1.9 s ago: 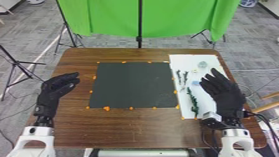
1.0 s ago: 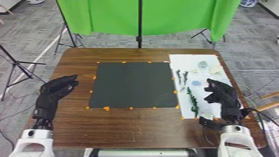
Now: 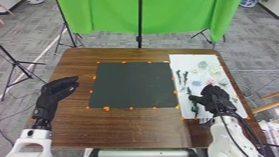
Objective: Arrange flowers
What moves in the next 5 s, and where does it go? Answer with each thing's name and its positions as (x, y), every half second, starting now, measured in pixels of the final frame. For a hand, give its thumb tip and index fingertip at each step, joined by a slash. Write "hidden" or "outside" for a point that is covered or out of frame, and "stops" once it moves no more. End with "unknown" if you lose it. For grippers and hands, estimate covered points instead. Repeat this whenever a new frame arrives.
dark green leafy sprig: (193, 102) (193, 102) (192, 103) (169, 95) (146, 87) (126, 81) (119, 86) (111, 91) (108, 95) (109, 97) (109, 97)
left hand: (74, 89)/(79, 84) (75, 89)/(80, 84) (75, 89)/(81, 85) (69, 94)/(74, 91) (62, 99)/(67, 97) (58, 103)/(63, 102) (62, 103)/(68, 102) (67, 103)/(72, 102) (70, 103)/(75, 102) (68, 104)/(73, 102) (63, 105)/(69, 103)
right hand: (189, 97)/(201, 93) (189, 101)/(197, 97) (189, 106)/(194, 101) (166, 96)/(171, 92) (143, 87)/(147, 82) (124, 80)/(128, 75) (117, 84)/(120, 79) (109, 88)/(113, 82) (105, 90)/(108, 84) (103, 85)/(109, 76) (135, 62)/(144, 53)

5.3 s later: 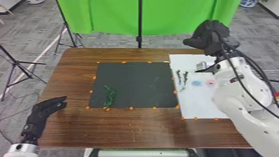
olive green branched sprig: hidden (228, 104) (228, 104) (228, 101) (220, 94) (179, 88) (137, 82) (130, 89) stops
right hand: (184, 42)/(194, 35) (211, 81)/(223, 74) (221, 99)/(231, 91) (222, 101)/(229, 96) (216, 94)/(221, 91) (176, 87)/(181, 84) (136, 80)/(141, 77) (127, 89)/(131, 85) (126, 91)/(131, 88) (125, 89)/(131, 87) (124, 89)/(130, 87)

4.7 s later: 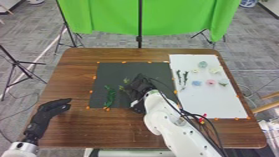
olive green branched sprig: (131, 90) (131, 91) (130, 91) (130, 94) (129, 97) stops
right hand: (125, 89)/(130, 87) (124, 90)/(130, 87) (124, 91)/(130, 87) (122, 92)/(130, 86) (123, 90)/(132, 83) (140, 78)/(150, 71) (164, 67)/(175, 61) (174, 71)/(184, 64) (175, 77)/(184, 72) (178, 80)/(182, 77) (174, 76)/(178, 73)

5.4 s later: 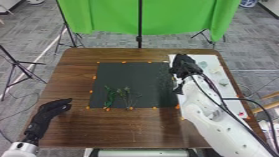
dark forked sprig: (175, 73) (162, 85) (155, 94) stops
right hand: (170, 71)/(174, 68) (157, 83)/(161, 79) (150, 92)/(153, 88) (151, 94)/(154, 89) (151, 94)/(154, 89) (150, 94)/(153, 88) (151, 93)/(155, 86) (153, 90)/(160, 84) (158, 87)/(167, 82) (172, 83)/(180, 80) (185, 79)/(193, 77)

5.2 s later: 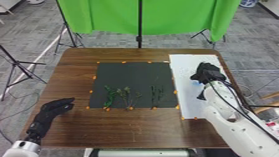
blue flower: (197, 83) hidden hidden hidden hidden hidden hidden (95, 96) stops
left hand: (68, 106)/(74, 105) (67, 107)/(73, 105) (66, 107)/(71, 105) (58, 99)/(63, 96) (60, 97)/(66, 93) (65, 95)/(71, 92) (68, 97)/(72, 90) (68, 97)/(72, 91) (64, 100)/(68, 92) (58, 106)/(62, 99) (59, 107)/(64, 101)
right hand: (191, 78)/(198, 76) (179, 72)/(184, 70) (166, 66)/(170, 64) (116, 63)/(117, 59) (94, 77)/(93, 71) (94, 88)/(93, 81) (95, 90)/(94, 84) (95, 94)/(94, 86) (95, 90)/(96, 81) (143, 50)/(149, 34) (201, 72)/(210, 64)

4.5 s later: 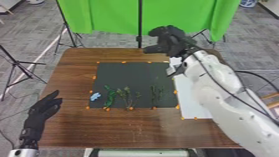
pink flower: hidden (211, 82) (211, 83) hidden hidden hidden (107, 79) (106, 81) (106, 83) (109, 83) (110, 85)
left hand: (58, 106)/(62, 99) (59, 107)/(64, 101) (60, 108)/(65, 102) (61, 108)/(66, 103) (63, 108)/(68, 102) (66, 106)/(71, 100) (69, 105)/(75, 98) stops
right hand: (143, 50)/(149, 34) (201, 72)/(210, 64) (206, 82)/(211, 77) (203, 75)/(206, 72) (180, 71)/(182, 67) (147, 75)/(147, 71) (114, 79)/(113, 74) (107, 82)/(105, 77) (108, 84)/(106, 78) (110, 84)/(108, 78) (110, 82)/(107, 74)

